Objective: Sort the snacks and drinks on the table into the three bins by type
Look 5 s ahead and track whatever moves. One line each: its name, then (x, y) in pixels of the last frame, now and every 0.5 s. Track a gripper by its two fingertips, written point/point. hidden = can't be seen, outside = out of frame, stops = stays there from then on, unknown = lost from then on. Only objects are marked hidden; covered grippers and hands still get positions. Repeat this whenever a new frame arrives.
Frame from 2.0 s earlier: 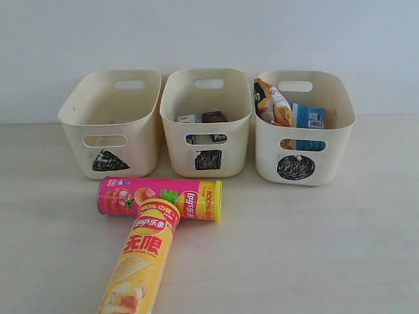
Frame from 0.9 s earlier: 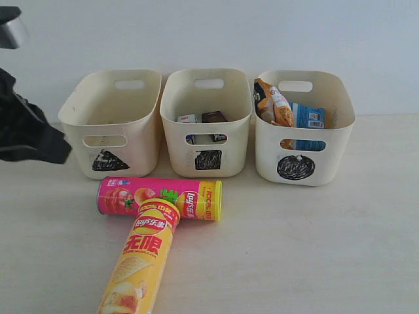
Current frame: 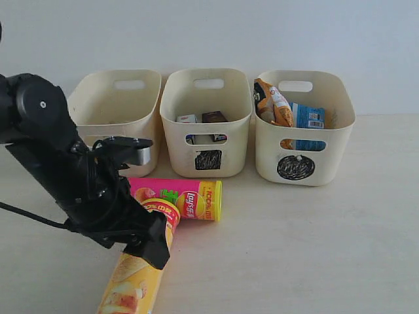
yellow chips can: (139, 262) (153, 265) (137, 269) (136, 150) (129, 119) (123, 87) (121, 77) (121, 111) (121, 131) stops
pink chips can: (160, 198) (160, 198) (160, 198) (157, 207) (158, 204) (159, 201) (159, 201) (158, 204) stops
robot's left gripper: (116, 245)/(164, 264) (129, 273)/(175, 298) (125, 282)/(159, 302) (129, 157)/(163, 174) (93, 37)/(127, 40) (107, 61)/(136, 65) (111, 81)/(140, 85) (105, 90)/(140, 95) (101, 65)/(109, 68) (84, 104)/(86, 106) (130, 158)/(130, 160)

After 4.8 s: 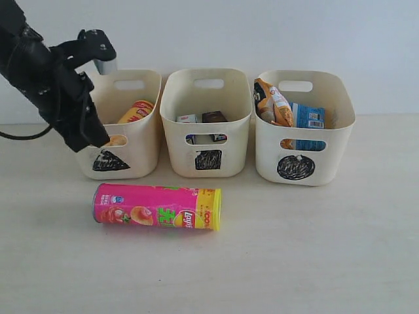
yellow chips can: (120, 131) (120, 131) (120, 131) (120, 131) (120, 131) (120, 131) (120, 131) (120, 131) (118, 131) (114, 131) (110, 131)
pink chips can: (157, 207) (158, 207) (158, 207) (153, 208) (161, 130) (114, 50) (109, 59) (117, 89) (123, 104) (128, 110) (133, 117)
robot's left gripper: (102, 139)/(102, 141) (150, 171)/(147, 218) (156, 190)/(155, 236) (155, 201)/(153, 233) (159, 139)/(162, 172) (96, 32)/(130, 43) (99, 63)/(130, 67) (103, 80)/(134, 84) (98, 77)/(138, 82) (104, 68)/(107, 68) (68, 79)/(71, 80)

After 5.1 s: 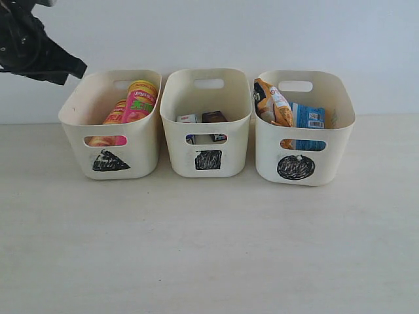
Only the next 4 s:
robot's left gripper: (58, 78)/(61, 79) outside outside outside outside outside outside stops

